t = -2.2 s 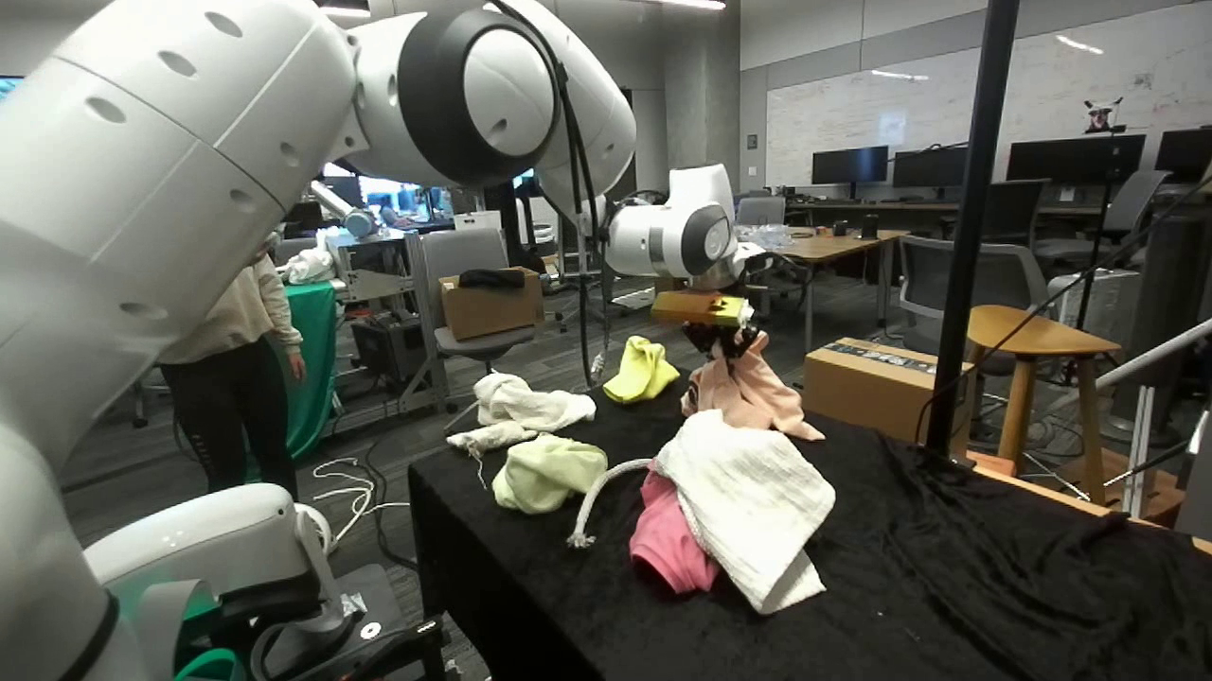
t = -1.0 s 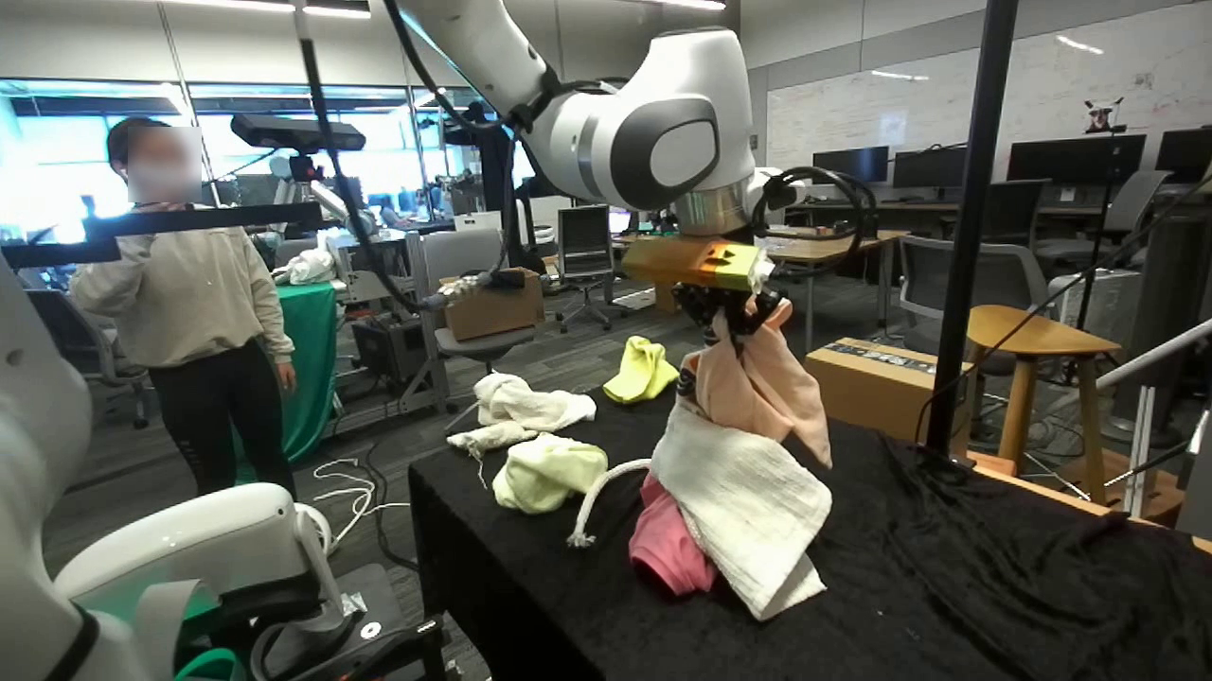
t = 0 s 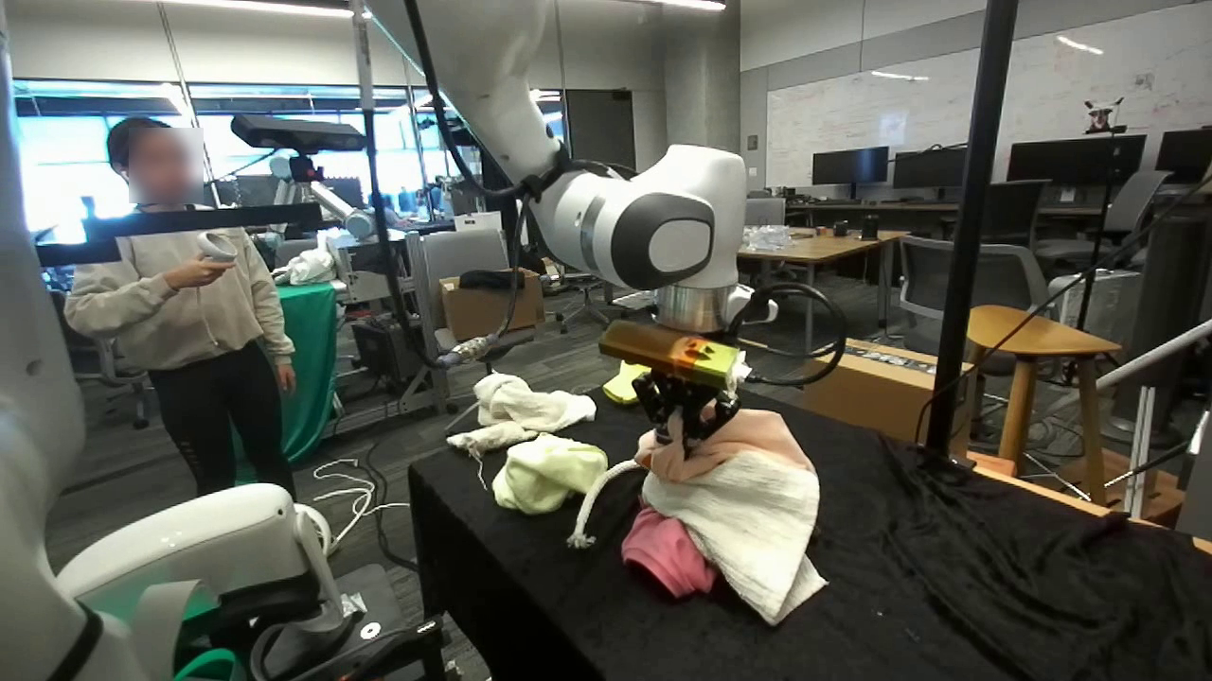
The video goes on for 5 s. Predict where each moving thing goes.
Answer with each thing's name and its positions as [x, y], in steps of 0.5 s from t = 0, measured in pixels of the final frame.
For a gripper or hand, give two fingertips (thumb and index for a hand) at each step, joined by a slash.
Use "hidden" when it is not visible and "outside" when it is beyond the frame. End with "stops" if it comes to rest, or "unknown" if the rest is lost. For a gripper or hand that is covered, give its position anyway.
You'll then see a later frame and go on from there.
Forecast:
human hand on the left: [212, 261]/[233, 267] [210, 239]/[235, 245] [214, 227]/[237, 229] [257, 226]/[280, 228] [301, 237]/[320, 240] [309, 256]/[327, 258] [305, 270]/[322, 271] [308, 278]/[324, 277] [311, 278]/[326, 276] outside outside
gripper: [684, 457]/[675, 454] [697, 462]/[663, 450] [710, 433]/[645, 411] [723, 375]/[656, 367] [703, 327]/[644, 329] [687, 345]/[635, 349] [688, 365]/[640, 368] [690, 375]/[645, 378] [688, 375]/[644, 378] [683, 366]/[641, 368] [683, 365]/[641, 365]

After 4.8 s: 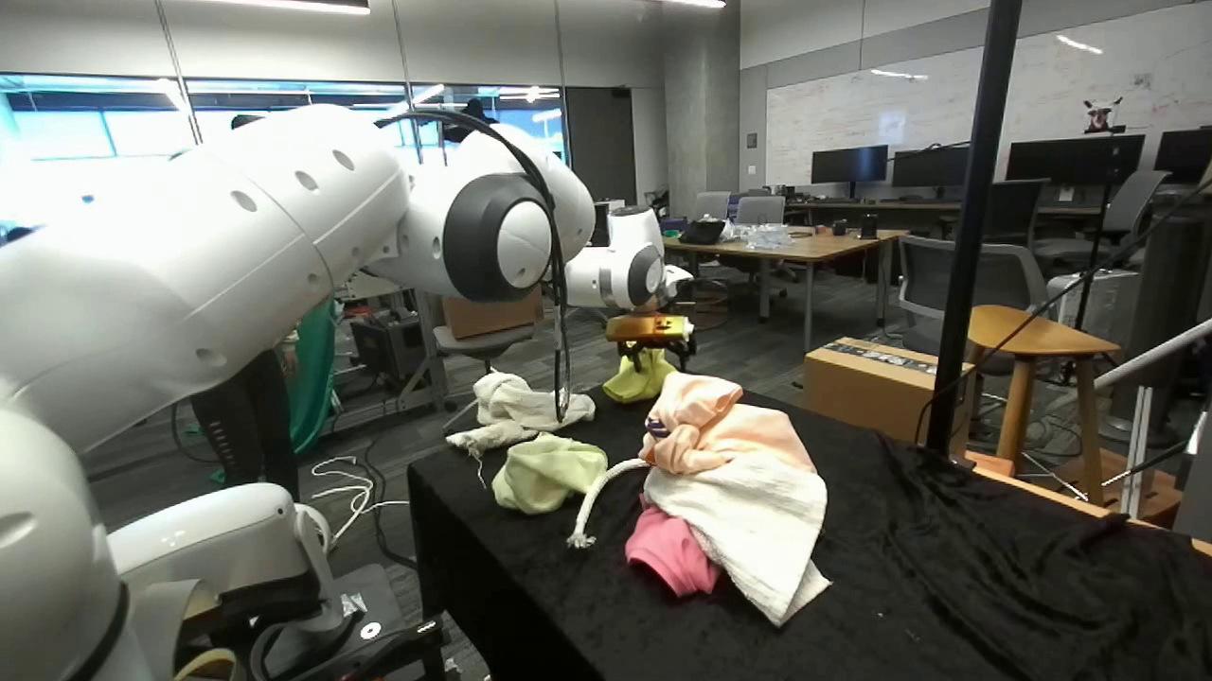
yellow cloth: [640, 375] [641, 374] [643, 373] [650, 371] [669, 359] [693, 353] [710, 361] [702, 379] [687, 397] [698, 407] [700, 408]
human hand on the left: outside outside outside outside outside outside outside [147, 200]/[170, 201] [167, 204]/[193, 206] [164, 220]/[188, 225] [190, 224]/[215, 229]
gripper: [683, 367]/[641, 368] [680, 362]/[647, 361] [667, 368]/[657, 367] [662, 363]/[659, 363] [685, 330]/[683, 330] [705, 320]/[702, 320] [717, 331]/[713, 330] [695, 351]/[691, 350] [694, 384]/[686, 382] [710, 413]/[659, 401] [718, 412]/[644, 399]

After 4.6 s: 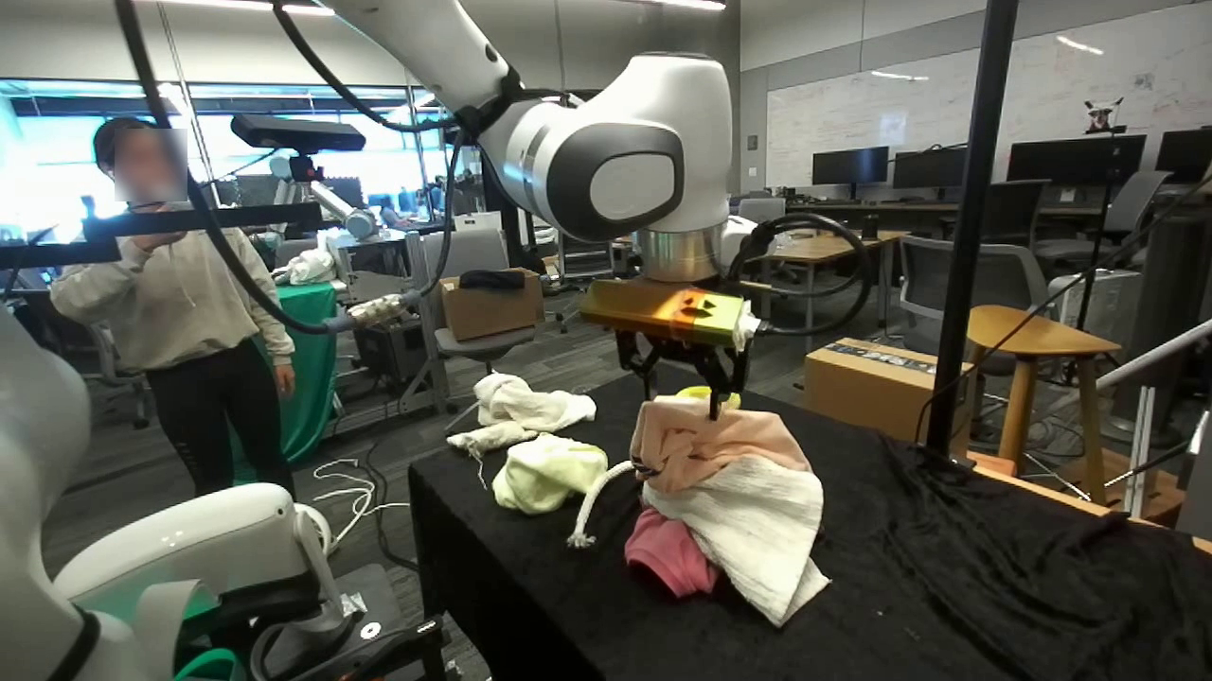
pale green cloth: [547, 473] [547, 473] [547, 473] [547, 473] [547, 473] [547, 473] [549, 476] [554, 479] [562, 478] [569, 473] [586, 444]
human hand on the left: [163, 223]/[187, 229] [197, 224]/[222, 229] [232, 226]/[256, 230] [264, 232]/[287, 235] [249, 245]/[272, 249] [221, 260]/[244, 266] [208, 264]/[229, 269] [203, 262]/[223, 267] [205, 254]/[226, 259] [209, 246]/[230, 249] [224, 243]/[247, 245]
human hand on the right: [284, 388]/[288, 397] [286, 386]/[291, 395] [289, 383]/[295, 392] [301, 374]/[306, 384] [287, 371]/[293, 380] [267, 369]/[274, 377] stops
gripper: [714, 414]/[654, 401] [717, 409]/[643, 397] [680, 368]/[611, 363] [647, 355]/[587, 357] [619, 364]/[566, 362] [578, 409]/[526, 400] [580, 456]/[525, 449] [602, 477]/[545, 476] [594, 478]/[565, 478] [586, 468]/[578, 468] [606, 431]/[598, 431]

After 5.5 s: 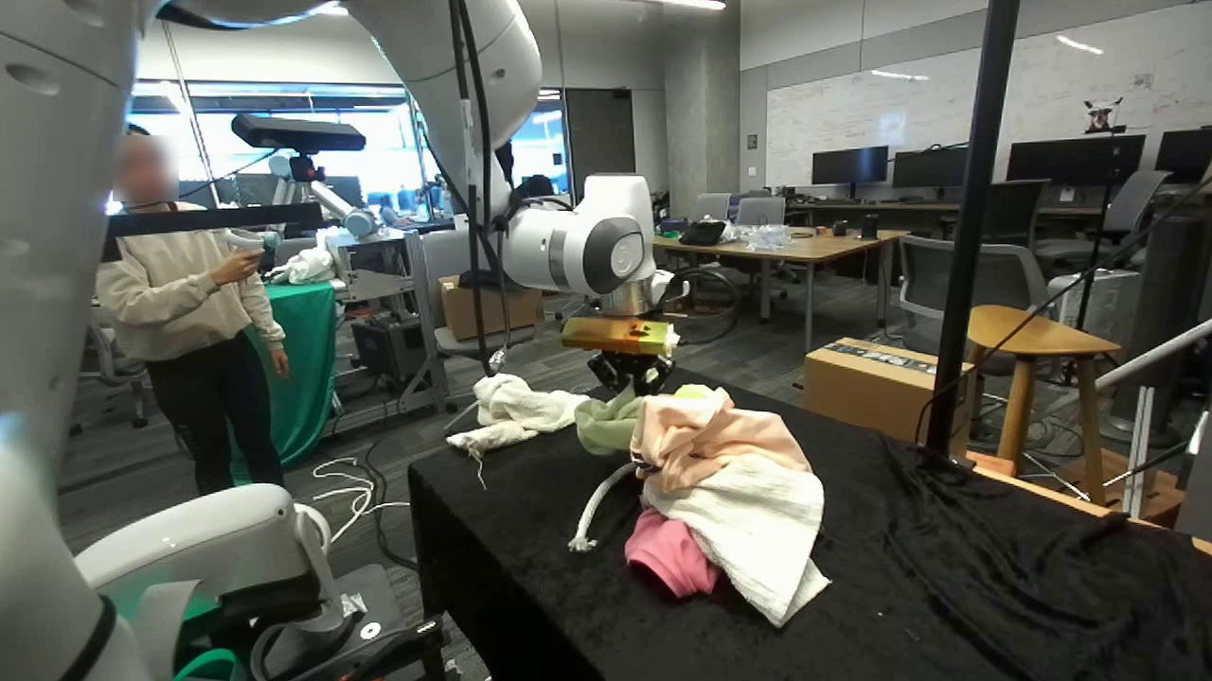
pale green cloth: [615, 424] [657, 410] [690, 405] [708, 416] stops
human hand on the left: [242, 252]/[263, 253] [254, 258]/[274, 262] [250, 270]/[269, 274] [238, 268]/[259, 273] [236, 246]/[258, 249] [237, 230]/[260, 232] [245, 231]/[268, 232] [257, 239]/[280, 242] [268, 248]/[290, 254] [268, 259]/[291, 266] [258, 258]/[281, 265]
gripper: [639, 412]/[632, 411] [687, 401]/[680, 400] [713, 403]/[706, 400] [709, 437]/[703, 434] [713, 443]/[688, 430] [725, 404]/[683, 387] [701, 378]/[659, 366] [638, 374]/[593, 367] [600, 383]/[553, 379] [591, 390]/[548, 379] [575, 404]/[535, 385]

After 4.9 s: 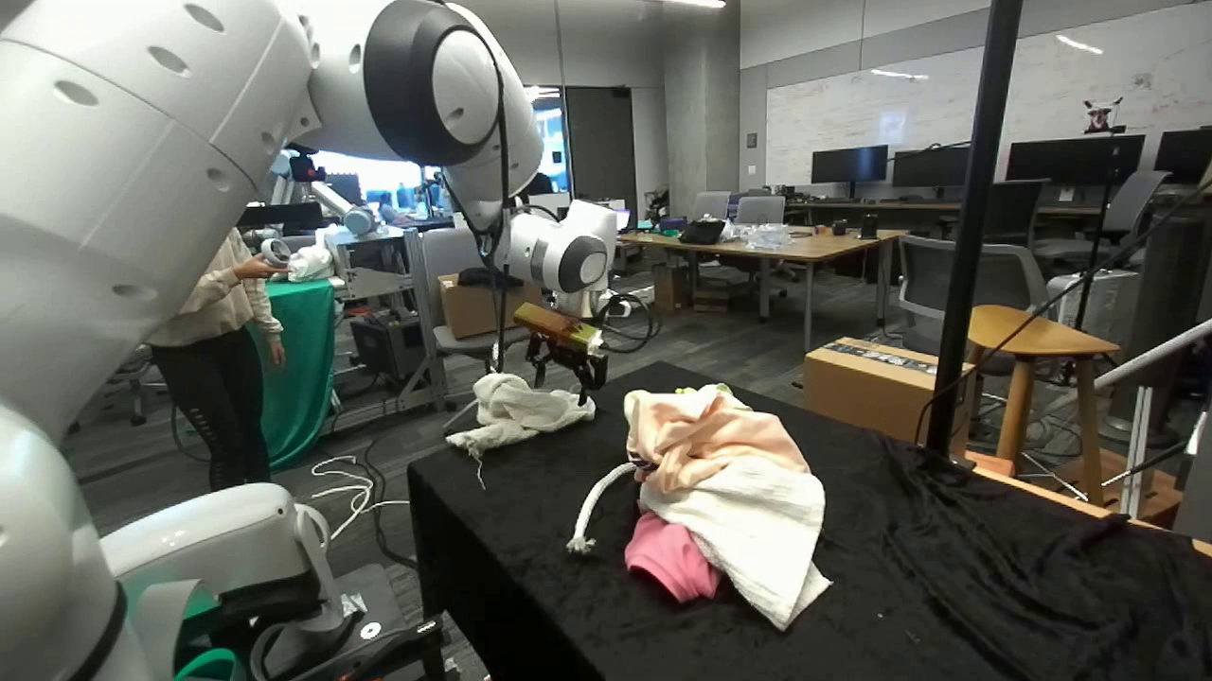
white cloth with frayed thread: [521, 411] [521, 411] [521, 411] [521, 411] [521, 411] [521, 411] [521, 411] [521, 413] [521, 414] [521, 412] [553, 410]
gripper: [581, 402]/[541, 385] [564, 404]/[526, 382] [555, 403]/[519, 379] [558, 396]/[522, 371] [540, 390]/[505, 364] [527, 397]/[494, 371] [522, 402]/[489, 375] [528, 407]/[496, 384] [523, 409]/[508, 399] [520, 403]/[516, 400] [541, 397]/[537, 394]

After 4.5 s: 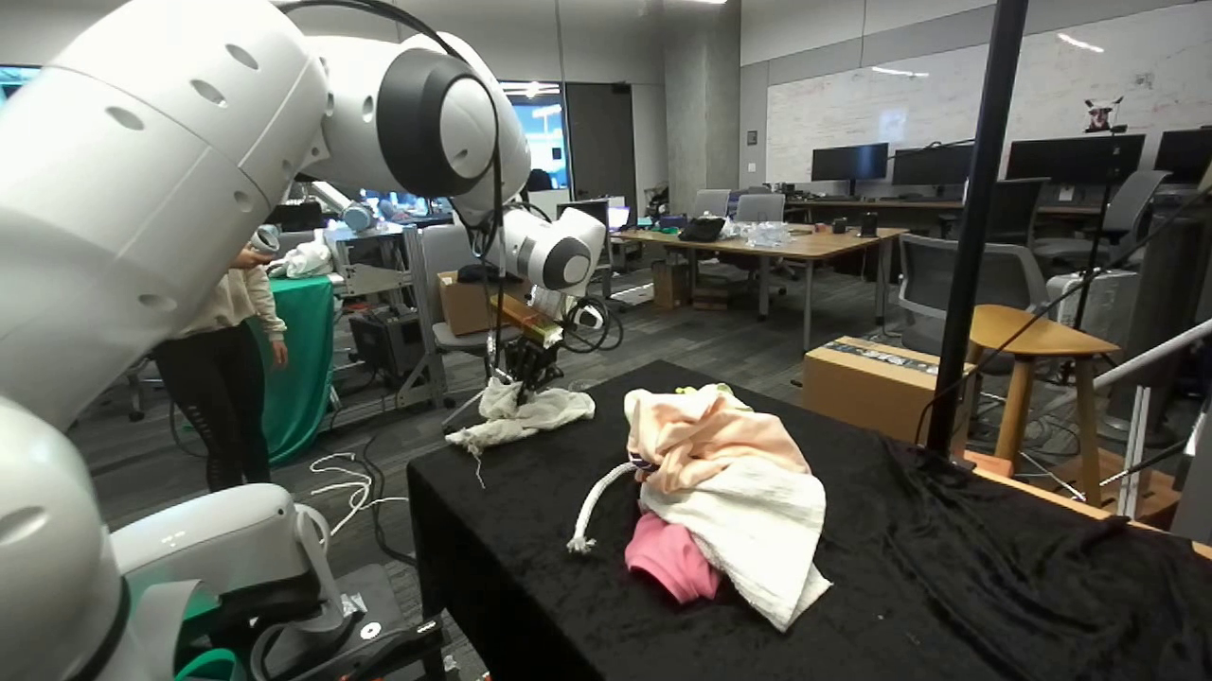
white cloth with frayed thread: [521, 412] [555, 409] [590, 406] [628, 400] [677, 392] [717, 395] [738, 410] [743, 419] [733, 411] [723, 400] [716, 395]
human hand on the left: [250, 250]/[271, 257] [243, 241]/[266, 248] [237, 233]/[262, 238] [231, 228]/[259, 231] [220, 228]/[246, 231] [204, 233]/[228, 238] [189, 242]/[214, 249] [188, 237]/[213, 244] [184, 229]/[209, 233] [171, 222]/[196, 226] [136, 210]/[159, 214]
gripper: [520, 403]/[516, 400] [544, 397]/[539, 394] [598, 384]/[593, 381] [649, 369]/[643, 366] [692, 366]/[687, 363] [729, 381]/[724, 378] [732, 419]/[728, 414] [729, 440]/[725, 435] [722, 437]/[707, 420] [711, 414]/[676, 387] [689, 396]/[651, 372]

